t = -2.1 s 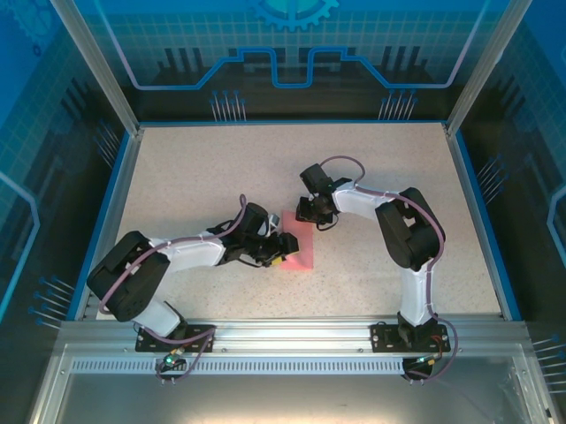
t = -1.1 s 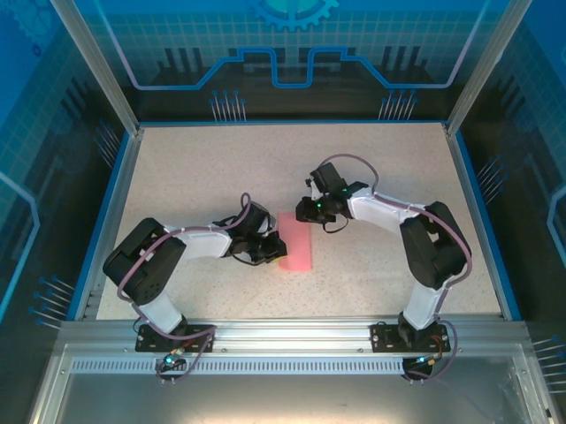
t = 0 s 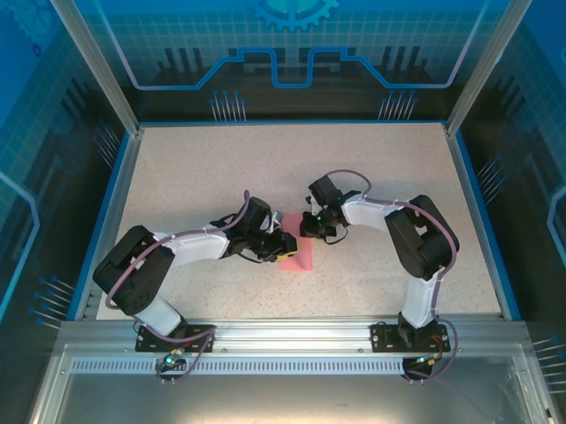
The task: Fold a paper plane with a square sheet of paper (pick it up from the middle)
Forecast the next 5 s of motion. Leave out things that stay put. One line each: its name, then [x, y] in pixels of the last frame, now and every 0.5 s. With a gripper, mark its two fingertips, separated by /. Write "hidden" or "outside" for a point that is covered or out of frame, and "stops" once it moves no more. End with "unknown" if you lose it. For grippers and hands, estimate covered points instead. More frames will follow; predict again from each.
robot's right gripper: [303, 235]/[306, 236] [300, 234]/[303, 235] [305, 227]/[312, 229] [308, 241]/[317, 243] [301, 247]/[307, 248] [303, 242]/[303, 242] [306, 241]/[306, 241] stops

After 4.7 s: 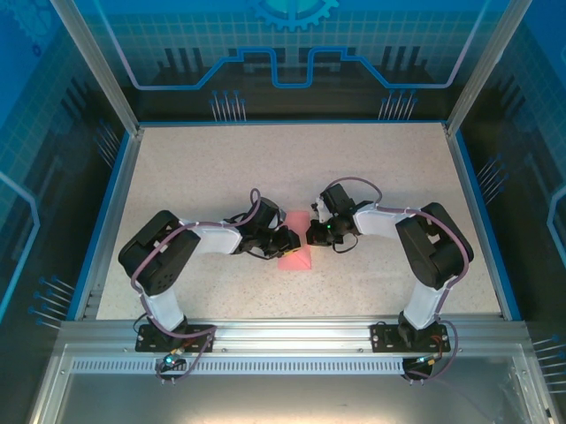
robot's left gripper: [296, 250]/[300, 247] [295, 251]/[300, 249] [295, 251]/[299, 249] [295, 251]/[297, 249] [295, 251]/[297, 249] [294, 251]/[297, 249] [295, 251]/[297, 249] [294, 250]/[297, 248] [285, 240]/[288, 238] [277, 231]/[281, 228] [290, 243]/[292, 242]
robot's right gripper: [308, 242]/[309, 242] [308, 242]/[309, 242] [306, 241]/[310, 242] [304, 243]/[306, 243] [305, 262]/[306, 262] [313, 265]/[314, 265] [305, 260]/[307, 260] [307, 265]/[309, 265] stops

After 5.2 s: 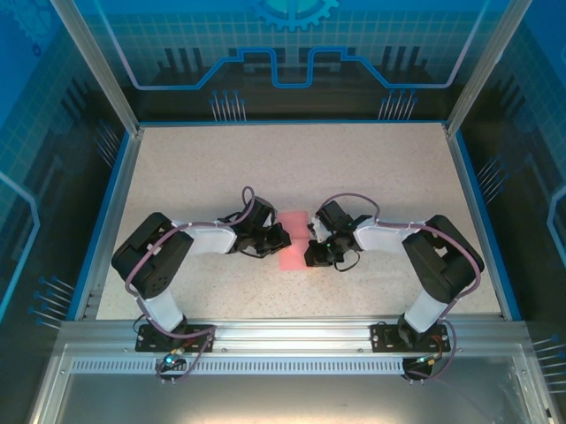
pink paper sheet: [294, 240] [295, 242] [295, 241] [296, 241] [296, 242] [296, 242] [296, 242] [296, 241] [292, 237] [281, 228] [259, 220]
robot's left gripper: [287, 245]/[289, 244] [287, 245]/[287, 244] [286, 245]/[287, 244] [288, 246]/[288, 245] [287, 243]/[292, 240] [285, 240]/[293, 235] [287, 245]/[295, 239] [287, 248]/[296, 242] [293, 245]/[294, 244] [275, 223]/[275, 223] [244, 210]/[245, 211]
robot's right gripper: [308, 265]/[309, 265] [302, 255]/[304, 255] [293, 255]/[295, 255] [311, 270]/[312, 270] [319, 259]/[323, 259] [306, 240]/[309, 240] [308, 243]/[312, 243] [307, 242]/[311, 243] [307, 240]/[312, 241] [325, 215]/[350, 220] [344, 214]/[372, 222]

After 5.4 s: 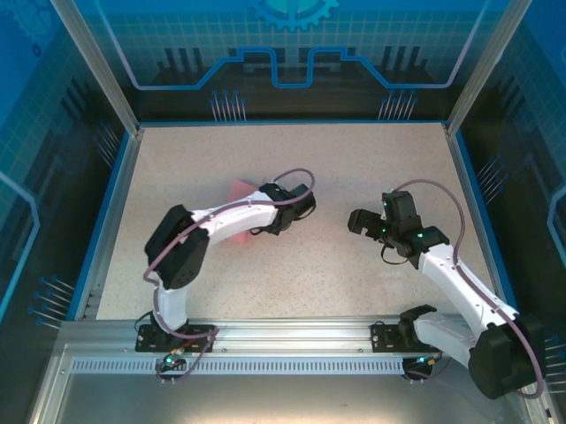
pink paper sheet: [241, 213] [258, 223] [272, 230] [279, 230] stops
robot's left gripper: [254, 217]/[255, 218] [275, 232]/[279, 234] [286, 224]/[304, 229] [250, 224]/[270, 219] [256, 232]/[272, 224] [258, 239]/[272, 232] [263, 247]/[278, 241] [269, 248]/[284, 243] [272, 229]/[279, 227] [268, 230]/[276, 227] [267, 230]/[275, 226]
robot's right gripper: [355, 220]/[384, 229] [357, 221]/[385, 233] [347, 225]/[372, 236] [291, 235]/[315, 241] [282, 239]/[305, 247] [283, 237]/[306, 246] [286, 237]/[308, 246] [292, 241]/[315, 250] [294, 241]/[312, 249] [289, 247]/[307, 254] [284, 248]/[298, 255]

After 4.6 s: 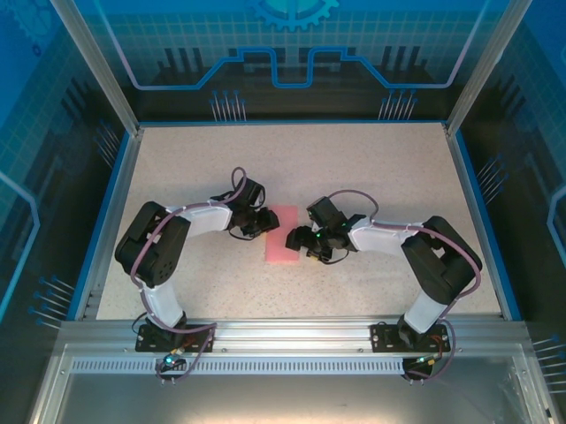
robot's right gripper: [289, 247]/[306, 254] [284, 248]/[296, 254] [286, 249]/[295, 254] [284, 252]/[292, 256] [292, 252]/[293, 252] [302, 260]/[302, 260] [302, 260]/[304, 261] [299, 255]/[299, 255] [288, 250]/[288, 250] [282, 247]/[282, 247] [279, 246]/[279, 246]

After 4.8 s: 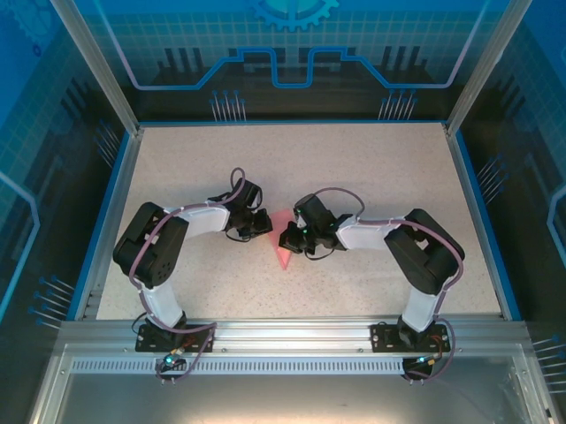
robot's left gripper: [266, 231]/[269, 230] [266, 231]/[269, 230] [266, 231]/[269, 230] [266, 231]/[269, 230] [266, 231]/[269, 230] [263, 226]/[267, 225] [251, 225]/[255, 223] [257, 229]/[261, 226] [272, 235]/[273, 234] [273, 241]/[274, 241] [274, 242]/[275, 241]

